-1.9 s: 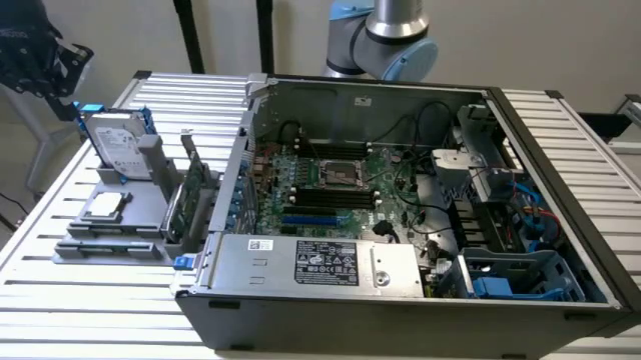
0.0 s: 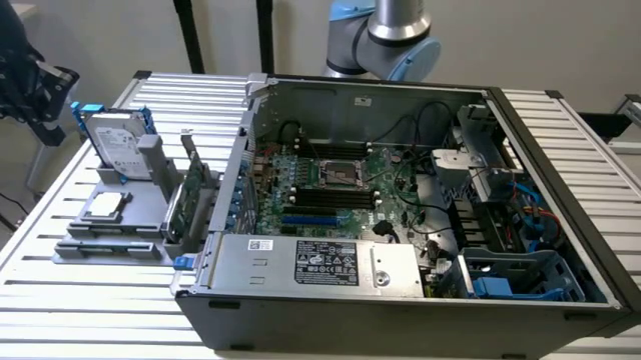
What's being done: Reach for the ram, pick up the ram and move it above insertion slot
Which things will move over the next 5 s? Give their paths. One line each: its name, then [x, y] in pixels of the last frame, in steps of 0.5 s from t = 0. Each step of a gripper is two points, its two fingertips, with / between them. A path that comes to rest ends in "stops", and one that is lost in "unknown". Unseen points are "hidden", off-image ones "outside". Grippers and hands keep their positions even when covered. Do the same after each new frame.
gripper: [59, 140]/[58, 140] [65, 148]/[64, 148] [70, 152]/[69, 152] stops

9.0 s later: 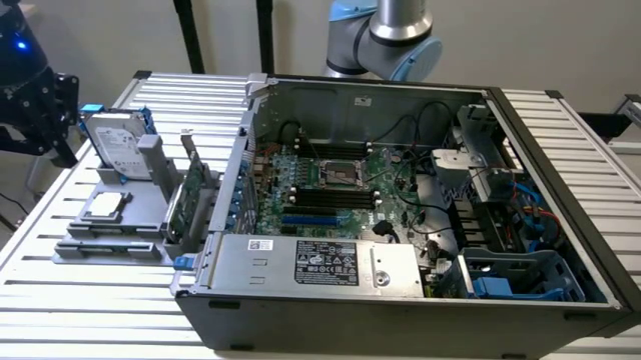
gripper: [70, 165]/[69, 166] [71, 168]/[71, 168] [72, 170]/[72, 170] [73, 172]/[73, 172] [74, 170]/[72, 175] [76, 167]/[70, 179] [79, 170]/[72, 186] [82, 177]/[74, 193] [84, 184]/[76, 200] [86, 190]/[78, 206] [89, 195]/[80, 212]

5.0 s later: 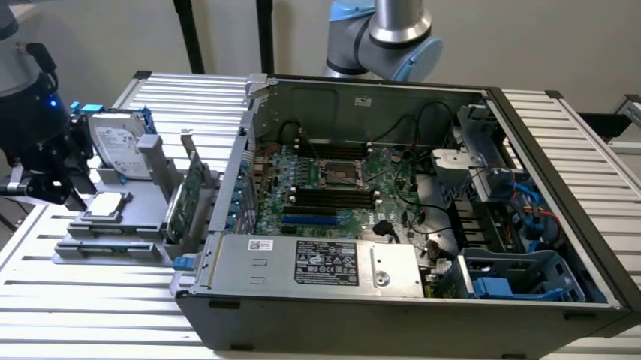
gripper: [89, 195]/[80, 212] [91, 200]/[83, 217] [94, 205]/[86, 221] [96, 209]/[88, 226] [98, 214]/[91, 231] [100, 220]/[92, 237] [101, 226]/[94, 243] [103, 232]/[96, 248] [106, 236]/[99, 253] [109, 240]/[102, 257] [111, 244]/[105, 260]

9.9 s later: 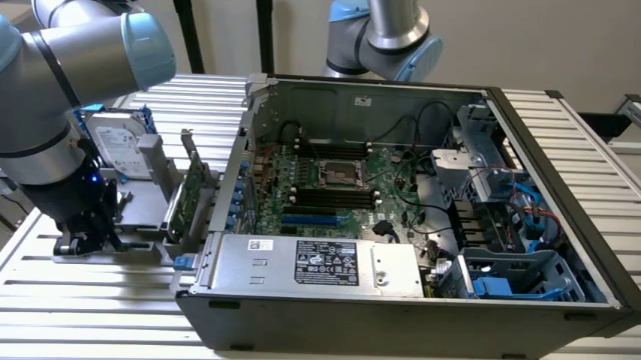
green RAM stick: [106, 248] [103, 244] [98, 237] [92, 229] [87, 220] [91, 209] [97, 198] [103, 186] [110, 175] [121, 163] [132, 150]
gripper: [112, 251]/[111, 253] [110, 248]/[109, 250] [107, 243]/[106, 245] [101, 235]/[100, 237] [97, 225]/[95, 228] [98, 215]/[97, 218] [105, 205]/[104, 207] [113, 193]/[112, 195] [122, 180]/[121, 182] [132, 166]/[131, 168] [145, 151]/[144, 154]

